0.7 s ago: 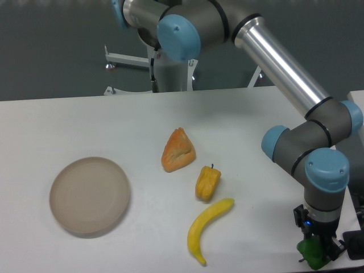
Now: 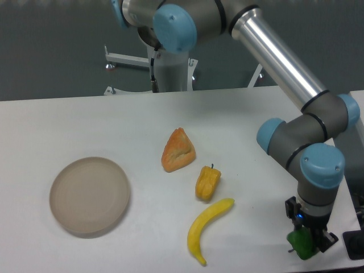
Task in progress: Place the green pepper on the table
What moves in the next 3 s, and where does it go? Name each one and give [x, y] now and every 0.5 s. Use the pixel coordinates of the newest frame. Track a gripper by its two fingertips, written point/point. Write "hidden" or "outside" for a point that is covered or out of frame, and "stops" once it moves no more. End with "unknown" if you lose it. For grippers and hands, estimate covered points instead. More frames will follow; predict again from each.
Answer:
green pepper: [303, 243] [285, 208] [267, 173] [261, 161] [256, 152] [254, 149] [254, 150]
gripper: [313, 248]/[302, 237] [293, 220]/[283, 209] [273, 176]/[265, 166] [265, 154]/[256, 145] [263, 151]/[255, 143] [260, 152]/[252, 144] [260, 153]/[252, 145]

